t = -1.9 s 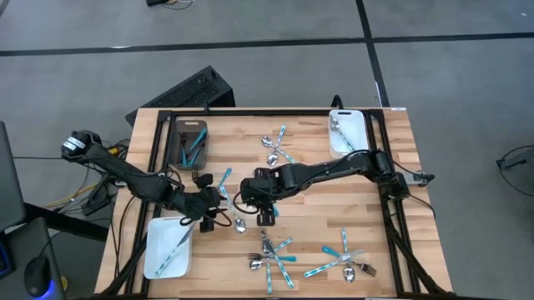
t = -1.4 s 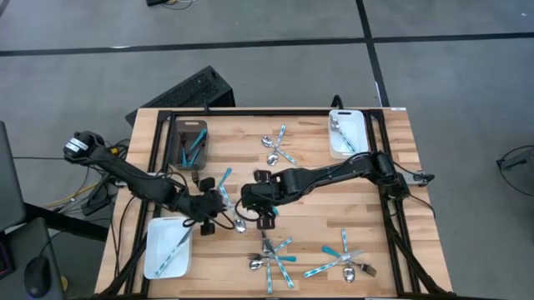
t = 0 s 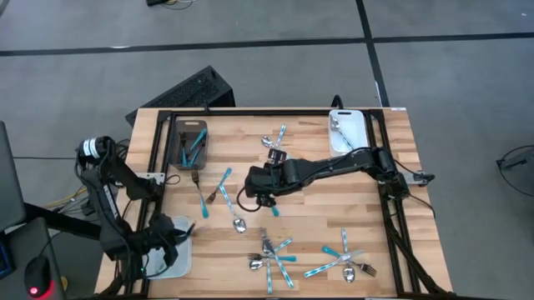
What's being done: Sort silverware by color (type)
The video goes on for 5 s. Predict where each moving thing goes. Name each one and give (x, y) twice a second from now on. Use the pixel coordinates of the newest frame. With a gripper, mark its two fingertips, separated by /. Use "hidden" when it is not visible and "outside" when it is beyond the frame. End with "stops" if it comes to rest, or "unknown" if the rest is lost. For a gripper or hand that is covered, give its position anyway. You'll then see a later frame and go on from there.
robot's left gripper: (186, 233)/(187, 236) (193, 213)/(197, 221) (216, 219)/(218, 228) (221, 219)/(223, 228) (195, 208)/(198, 216) (203, 190)/(207, 198) (228, 190)/(229, 199) (230, 175)/(231, 184) (216, 137)/(220, 145) (213, 138)/(216, 143) (217, 146)/(219, 152)
robot's right gripper: (263, 176)/(265, 171) (283, 169)/(284, 164) (301, 179)/(303, 175) (307, 186)/(310, 181) (305, 184)/(308, 180) (306, 183)/(308, 178) (298, 195)/(301, 191) (300, 176)/(304, 172) (333, 135)/(337, 132) (296, 139)/(299, 137) (279, 155)/(283, 151)

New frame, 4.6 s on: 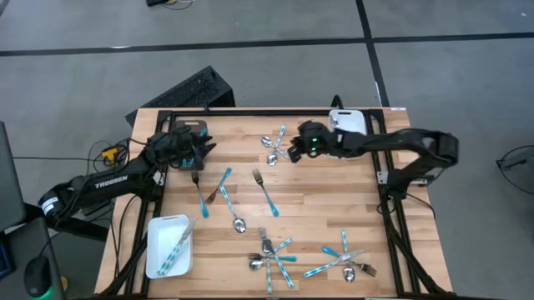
spoon with blue patterned handle: (277, 149) (283, 148) (289, 148) hidden hidden hidden (350, 136) stops
spoon with blue patterned handle: (276, 147) (281, 146) (286, 146) stops
robot's left gripper: (213, 138)/(216, 143) (219, 149)/(220, 155) (221, 153)/(223, 160) (220, 151)/(223, 158) (222, 157)/(224, 164) (223, 159)/(225, 166) (221, 158)/(224, 165) (221, 158)/(224, 165) (219, 156)/(222, 162) stops
robot's right gripper: (290, 141)/(293, 139) (279, 156)/(284, 151) (294, 157)/(295, 155) (317, 148)/(318, 146) (345, 138)/(347, 137) (339, 140)/(346, 135) (299, 142)/(305, 135) (283, 149)/(286, 145) (286, 144)/(290, 142) (281, 146)/(288, 143) (288, 145)/(296, 140)

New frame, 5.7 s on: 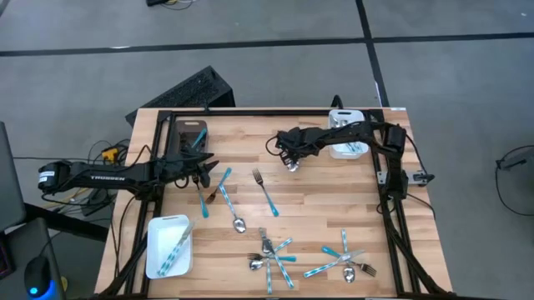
spoon with blue patterned handle: (288, 152) (290, 156) (269, 148) (280, 143) (291, 139) (331, 126) (341, 132) stops
robot's left gripper: (215, 155)/(219, 161) (213, 157)/(217, 163) (218, 160)/(221, 167) (219, 159)/(222, 166) (219, 163)/(222, 169) (219, 162)/(222, 169) (220, 166)/(222, 172) (222, 170)/(223, 177) (222, 174)/(223, 183) (243, 176)/(244, 185) (249, 175)/(251, 185)
robot's right gripper: (296, 153)/(304, 149) (290, 160)/(291, 159) (268, 150)/(268, 149) (261, 163)/(262, 161) (289, 139)/(290, 138) (337, 124)/(338, 123) (339, 132)/(345, 128) (326, 165)/(333, 159) (340, 217)/(344, 213) (347, 249)/(352, 244) (341, 268)/(345, 262)

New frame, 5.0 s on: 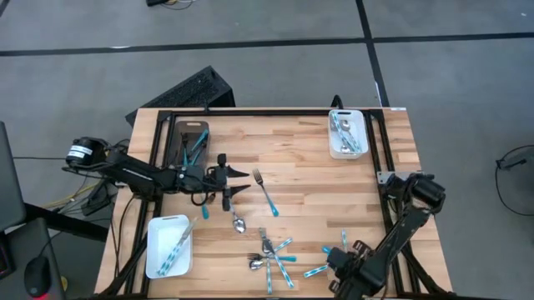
knife with blue patterned handle: (334, 263) (321, 255) (311, 247) (310, 246) (307, 247) (307, 244) hidden (316, 243) hidden hidden hidden
robot's right gripper: (341, 268)/(345, 262) (334, 263)/(336, 257) (328, 247)/(329, 241) (311, 242)/(318, 238) (307, 248)/(314, 246) (310, 238)/(317, 236) (300, 236)/(307, 235) (312, 238)/(319, 237) (322, 249)/(329, 247) (319, 250)/(327, 249) (317, 241)/(324, 238)

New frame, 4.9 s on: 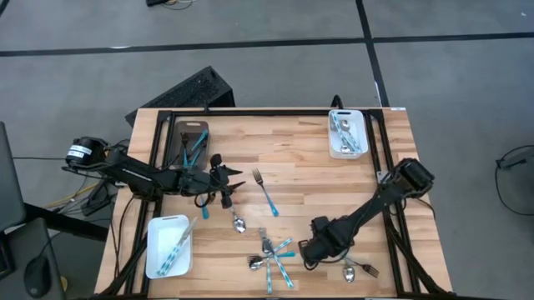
knife with blue patterned handle: hidden (314, 227) (314, 222) (295, 200) (251, 142) stops
fork with teal handle: (265, 193) (265, 193) (265, 193) (265, 193) (265, 193) (265, 190) (265, 188) (261, 179) (263, 171) (266, 168) (266, 167)
robot's left gripper: (243, 173)/(245, 181) (243, 172)/(246, 181) (243, 172)/(246, 181) (243, 172)/(246, 181) (239, 167)/(242, 175) (235, 170)/(239, 177) (233, 172)/(237, 180) (233, 174)/(236, 181) (238, 170)/(241, 178) (239, 158)/(244, 170) (241, 151)/(244, 160)
robot's right gripper: (318, 244)/(325, 242) (316, 229)/(322, 225) (314, 225)/(319, 221) (301, 203)/(301, 203) (276, 170)/(276, 170) (264, 184)/(268, 180) (264, 189)/(267, 186) (259, 178)/(259, 177) (258, 170)/(258, 170) (262, 166)/(263, 165) (263, 164)/(263, 164)

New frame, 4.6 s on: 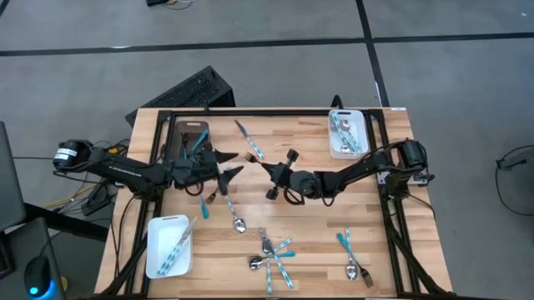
fork with teal handle: (266, 167) (266, 167) (266, 168) (243, 158) (205, 146) (197, 153) (190, 159) stops
robot's left gripper: (239, 155)/(244, 166) (242, 152)/(245, 160) (251, 151)/(254, 157) (227, 141)/(227, 141) (199, 127)/(199, 127) (194, 139)/(194, 140) (189, 125)/(193, 132) (228, 146)/(231, 154) (237, 161)/(238, 171) (261, 161)/(263, 171) (267, 161)/(269, 172)
robot's right gripper: (262, 165)/(263, 165) (263, 164)/(263, 163) (263, 165)/(263, 164) (262, 169)/(263, 165) (262, 169)/(264, 166) (264, 172)/(266, 169) (267, 173)/(269, 170) (292, 196)/(294, 193) (311, 224)/(313, 221) (336, 239)/(342, 236) (354, 271)/(364, 266)

